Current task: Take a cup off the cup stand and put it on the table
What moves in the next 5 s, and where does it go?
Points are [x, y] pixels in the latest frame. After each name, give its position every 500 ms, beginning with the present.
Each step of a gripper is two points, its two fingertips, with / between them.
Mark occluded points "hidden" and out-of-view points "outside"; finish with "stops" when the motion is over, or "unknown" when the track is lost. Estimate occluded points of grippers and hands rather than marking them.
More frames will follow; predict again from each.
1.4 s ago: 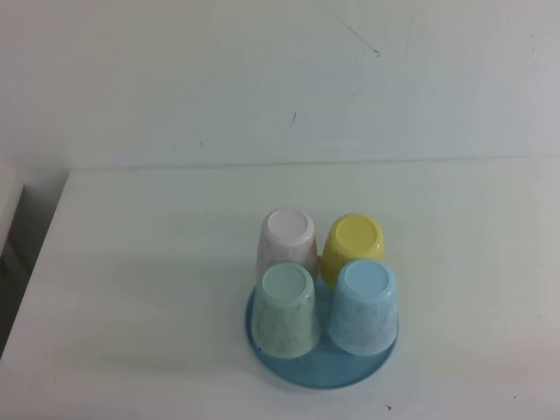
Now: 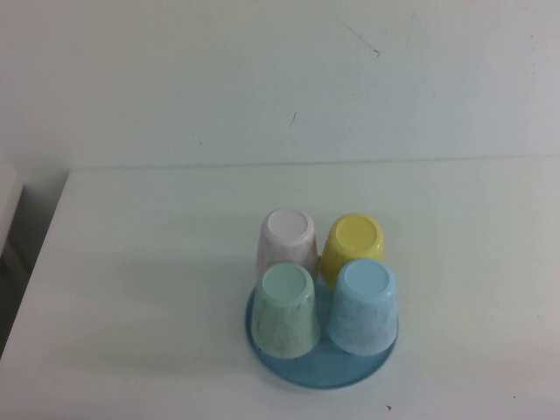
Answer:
robot's left gripper: outside outside outside outside [97, 297]/[97, 297] [187, 274]/[187, 274] [184, 286]/[184, 286] [185, 289]/[185, 289] [184, 289]/[184, 289] [189, 292]/[189, 292] [195, 292]/[195, 292]
robot's right gripper: outside outside outside outside outside [457, 296]/[457, 296] [370, 296]/[389, 248] [354, 305]/[371, 264] [355, 307]/[370, 266] [355, 306]/[374, 268] [355, 318]/[375, 279]

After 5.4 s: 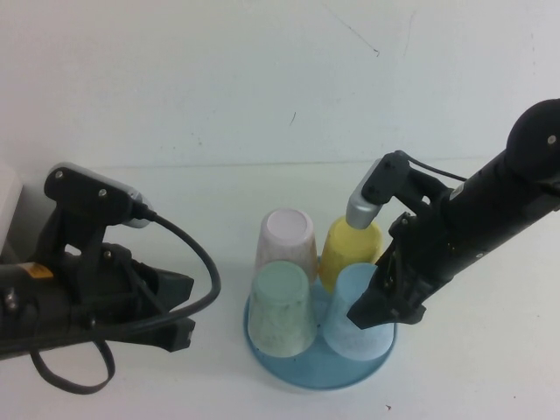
light blue cup: [360, 312] [370, 270] [418, 169] [412, 146] [405, 123] [406, 117] [409, 113] [373, 97] [355, 91] [345, 90] [244, 90]
robot's left gripper: [195, 292]/[195, 292] [205, 283]/[205, 283] [250, 240]/[252, 239] [341, 242]/[360, 218] [347, 199]/[366, 173] [335, 188]/[355, 163] [326, 148]/[341, 129] [317, 135]/[346, 100] [326, 125]/[336, 113] [333, 116]/[337, 113] [244, 89]/[244, 89]
robot's right gripper: [354, 317]/[373, 282] [370, 276]/[383, 235] [428, 166]/[447, 138] [439, 147]/[447, 137] [435, 110]/[441, 108] [435, 101]/[441, 105] [434, 96]/[444, 102] [395, 86]/[397, 104] [374, 74]/[376, 94] [365, 74]/[369, 90] [419, 50]/[419, 74]

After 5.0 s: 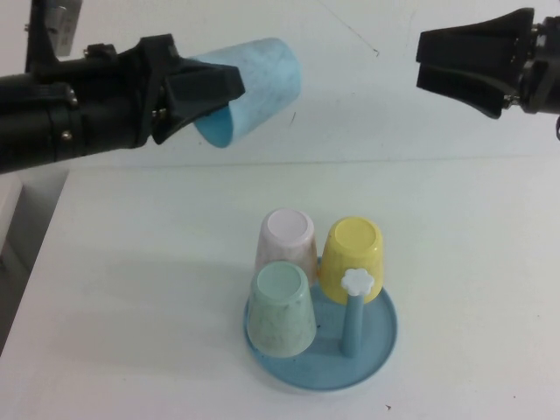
light blue cup: [244, 90] [144, 205] [161, 249] [176, 285] [185, 293] [197, 297] stops
robot's left gripper: [244, 89]/[244, 89] [159, 205]/[160, 205] [193, 280]/[193, 280] [193, 283]/[193, 283] [193, 289]/[197, 290] [189, 285]/[217, 293] [194, 217]/[196, 218] [94, 188]/[95, 188] [62, 232]/[62, 232] [64, 236]/[64, 236] outside
robot's right gripper: [419, 50]/[419, 74] [450, 149]/[450, 149] outside outside outside outside outside outside outside outside outside

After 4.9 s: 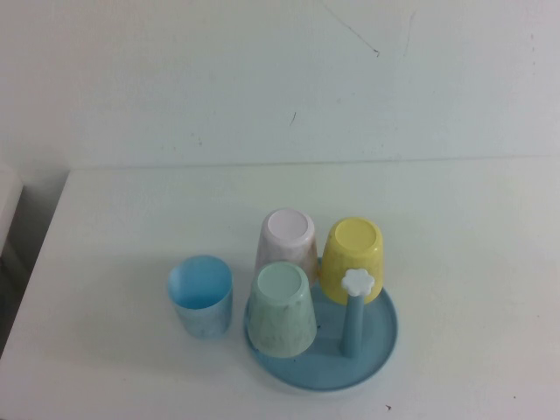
robot's left gripper: [5, 296]/[5, 296] [7, 410]/[7, 410] outside stops

